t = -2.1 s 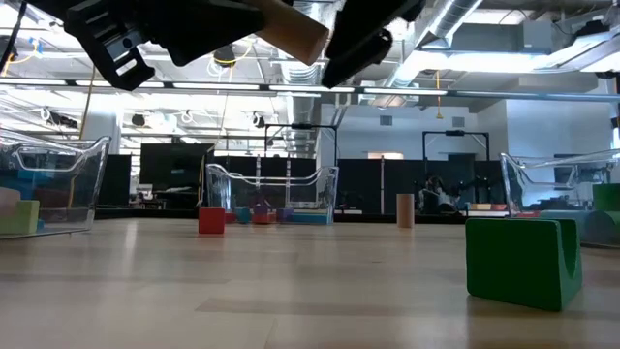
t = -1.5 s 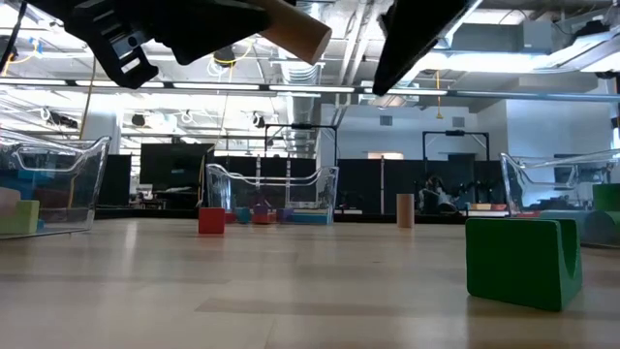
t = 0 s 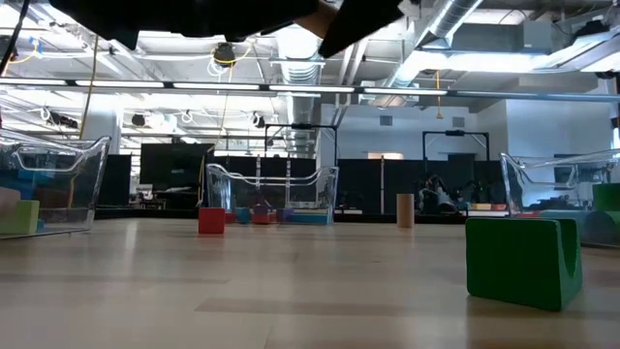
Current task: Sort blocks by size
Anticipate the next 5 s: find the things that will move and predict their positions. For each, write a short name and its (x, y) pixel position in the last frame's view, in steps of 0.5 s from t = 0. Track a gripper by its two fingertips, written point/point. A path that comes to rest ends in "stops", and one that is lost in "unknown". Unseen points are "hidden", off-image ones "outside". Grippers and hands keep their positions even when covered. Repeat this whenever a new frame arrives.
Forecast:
tan wooden cylinder: (306, 15) (308, 17) (350, 37) (460, 75) (577, 102) hidden hidden hidden hidden hidden hidden
robot's left gripper: (321, 5)/(316, 4) (321, 9)/(315, 9) (322, 9)/(315, 8) (320, 24)/(311, 23) (313, 52)/(302, 51) (313, 52)/(302, 51) (313, 52)/(302, 51) (311, 57)/(300, 57) (290, 69)/(279, 71) (263, 98)/(250, 102) (258, 93)/(240, 91)
robot's right gripper: (322, 51)/(328, 45) (323, 54)/(328, 49) (352, 75)/(356, 68) (473, 94)/(476, 84) (605, 132)/(608, 120) outside outside outside (608, 101)/(614, 108) (559, 52)/(547, 73) (543, 28)/(477, 61)

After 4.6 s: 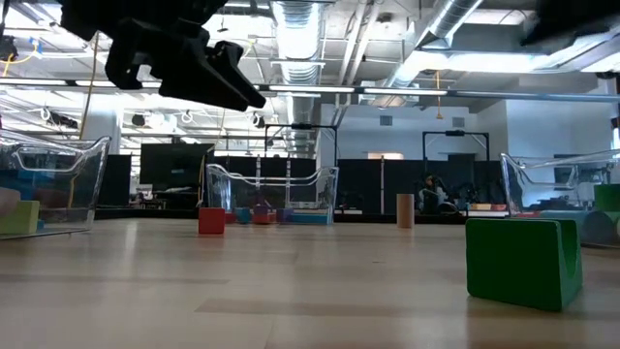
green arch block: (524, 263) (524, 263) (526, 262) (532, 260) (538, 258) (507, 219) (468, 171) (356, 59) (295, 28) (288, 26) (300, 32)
robot's left gripper: (261, 102)/(247, 105) (255, 92)/(236, 87) (244, 84)/(222, 72) (233, 76)/(206, 60) (232, 75)/(205, 59) (232, 75)/(205, 59) (226, 57)/(192, 43) outside/(195, 4) outside/(219, 15) outside/(231, 2) outside/(269, 12)
robot's right gripper: (549, 15)/(525, 47) (546, 90)/(474, 108) (614, 151)/(490, 160) outside/(483, 236) outside/(506, 261) outside/(523, 271) (595, 270)/(522, 253) (372, 37)/(354, 65) (300, 27)/(299, 59) (288, 20)/(289, 53) (292, 22)/(291, 56)

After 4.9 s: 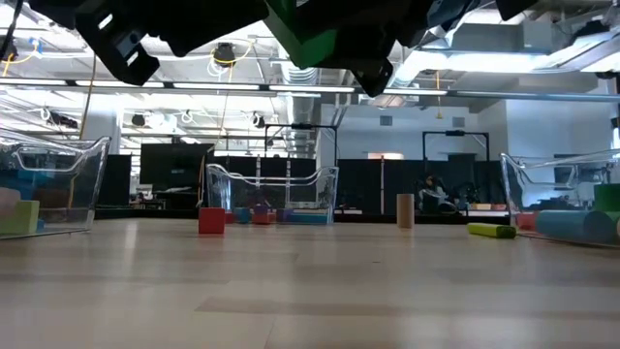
green arch block: (298, 30) (304, 41) (306, 44) (307, 52) (307, 60) (279, 58) (264, 58) (258, 48) (255, 42) (216, 47) (178, 52)
robot's left gripper: outside/(269, 11) (280, 0)/(259, 26) (281, 8)/(257, 29) (287, 21)/(260, 37) (287, 15)/(245, 34) (285, 4)/(240, 24) (271, 35)/(220, 53) (264, 29)/(226, 46) (258, 19)/(230, 36) (250, 28)/(222, 44) (211, 53)/(187, 66)
robot's right gripper: (291, 21)/(290, 56) (302, 35)/(301, 70) (307, 35)/(305, 74) (310, 48)/(307, 87) (310, 52)/(308, 92) (269, 58)/(268, 100) (268, 51)/(268, 93) (259, 38)/(260, 81) (257, 31)/(257, 76) (271, 14)/(265, 83) (304, 47)/(294, 104)

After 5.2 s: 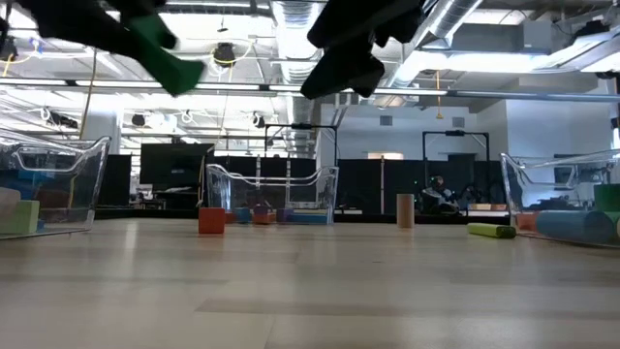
green arch block: (163, 54) (71, 62) (5, 103) (4, 141) hidden hidden hidden hidden hidden hidden hidden
robot's left gripper: (175, 46)/(151, 54) (74, 48)/(42, 37) (7, 94)/outside outside (4, 126)/outside (38, 106)/outside (123, 15)/outside (175, 37)/(147, 32) (206, 73)/(184, 78) (211, 106)/(197, 114) (235, 70)/(222, 69)
robot's right gripper: (314, 36)/(303, 92) (348, 49)/(328, 102) (350, 72)/(335, 110) (346, 74)/(334, 110) (339, 81)/(331, 111) (328, 90)/(326, 112) (322, 133)/(326, 141) (300, 162)/(312, 164) (262, 182)/(278, 177) (244, 207)/(260, 199) (228, 187)/(243, 184)

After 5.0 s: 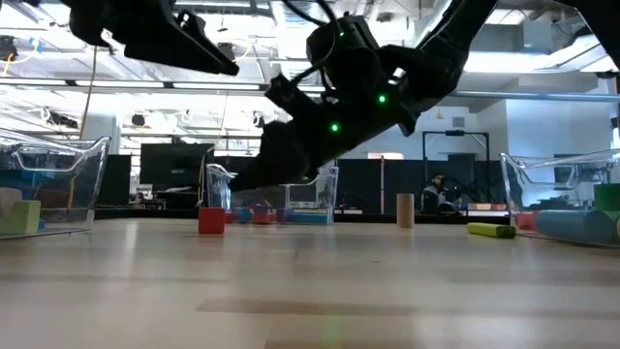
red arch block: (211, 220) (211, 220) (211, 220) (211, 220) (210, 219) (213, 211) (228, 194) (266, 121) (300, 42) (295, 2) hidden
robot's left gripper: (235, 70)/(222, 69) (235, 75)/(220, 71) (233, 75)/(217, 69) (233, 74)/(217, 67) (233, 73)/(217, 66) (231, 76)/(213, 68) (232, 69)/(213, 61) (251, 17)/outside outside outside outside
robot's right gripper: (228, 187)/(243, 184) (219, 162)/(232, 166) (207, 222)/(222, 219) (204, 226)/(217, 221) (206, 224)/(213, 221) (205, 224)/(209, 223) (222, 204)/(224, 202) (281, 140)/(282, 135) (306, 53)/(309, 47) outside outside

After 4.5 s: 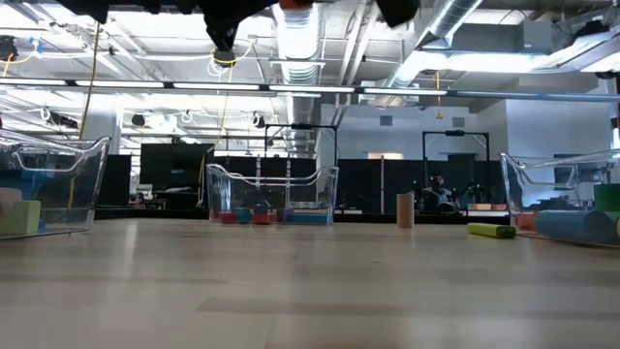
red arch block: (295, 2) hidden hidden (286, 0) (282, 3) (221, 12) (114, 45) (56, 111) (35, 190) (32, 206) (32, 206)
robot's left gripper: outside outside outside outside outside outside (139, 36)/(125, 15) (41, 109)/(24, 93) (28, 125)/(1, 104) (96, 54)/(66, 21) (185, 22)/(161, 2)
robot's right gripper: outside outside outside outside (289, 14)/(296, 1) (312, 29)/(326, 3) (357, 68)/(366, 43) (355, 71)/(365, 46) (356, 73)/(365, 47) (373, 54)/(382, 36) (415, 74)/(424, 69)

